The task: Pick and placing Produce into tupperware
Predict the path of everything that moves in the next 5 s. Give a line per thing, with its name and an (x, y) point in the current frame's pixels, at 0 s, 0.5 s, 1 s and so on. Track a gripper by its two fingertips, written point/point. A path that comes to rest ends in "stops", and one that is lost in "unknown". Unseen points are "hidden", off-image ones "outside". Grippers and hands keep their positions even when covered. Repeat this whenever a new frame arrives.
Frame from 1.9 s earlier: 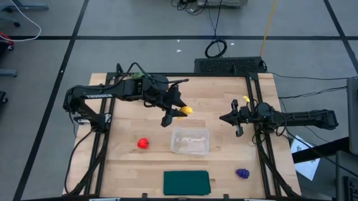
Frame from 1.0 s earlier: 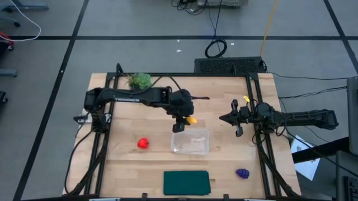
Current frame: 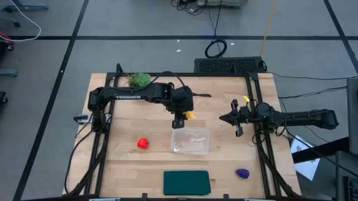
yellow toy banana: (186, 116) (187, 121) (188, 126) (188, 131) (188, 137) (188, 137) (187, 138) stops
robot's left gripper: (187, 114)/(187, 119) (187, 121)/(187, 126) (187, 121)/(186, 127) (189, 127)/(188, 132) (189, 133)/(188, 139) (189, 132)/(189, 138) (188, 134)/(188, 140) stops

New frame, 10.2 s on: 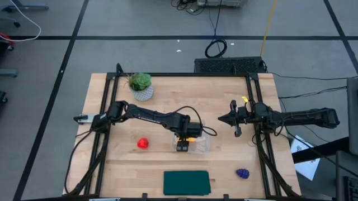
robot's left gripper: (187, 132)/(186, 142) (185, 131)/(184, 141) (185, 128)/(185, 139) (185, 129)/(185, 137) (185, 132)/(185, 134) (183, 133)/(183, 133) (181, 126)/(181, 126) (179, 127)/(179, 128) (172, 123)/(172, 123) (163, 115)/(163, 115) (161, 116)/(161, 117)

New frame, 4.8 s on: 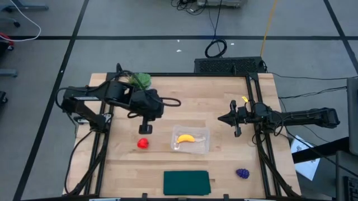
robot's left gripper: (161, 116)/(161, 117) (159, 113)/(159, 114) (164, 112)/(164, 113) (160, 108)/(160, 109) (156, 107)/(156, 108) (152, 104)/(152, 105) (154, 110)/(154, 111) (148, 108)/(148, 109) (149, 111)/(149, 112) (149, 115)/(149, 116) (149, 118)/(149, 118)

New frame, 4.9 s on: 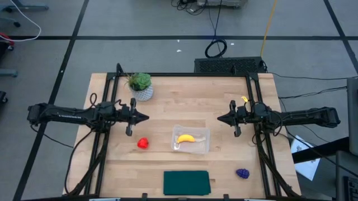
robot's right gripper: (218, 119)/(218, 119) (218, 122)/(218, 122) (223, 135)/(223, 135) (225, 141)/(225, 141) (232, 152)/(232, 152) (233, 158)/(233, 158) (232, 163)/(232, 163) (235, 167)/(235, 167) (238, 170)/(238, 170) (244, 173)/(244, 173) (244, 173)/(244, 173)

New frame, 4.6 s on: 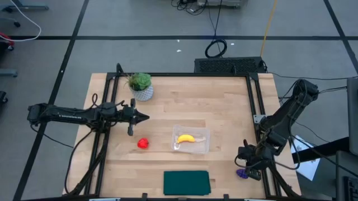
robot's right gripper: (245, 172)/(245, 172) (243, 173)/(243, 173) (243, 176)/(244, 170) (244, 176)/(247, 165) (243, 178)/(246, 167) (243, 180)/(245, 168) (244, 178)/(244, 166) (244, 177)/(244, 164) (243, 177)/(245, 165) stops

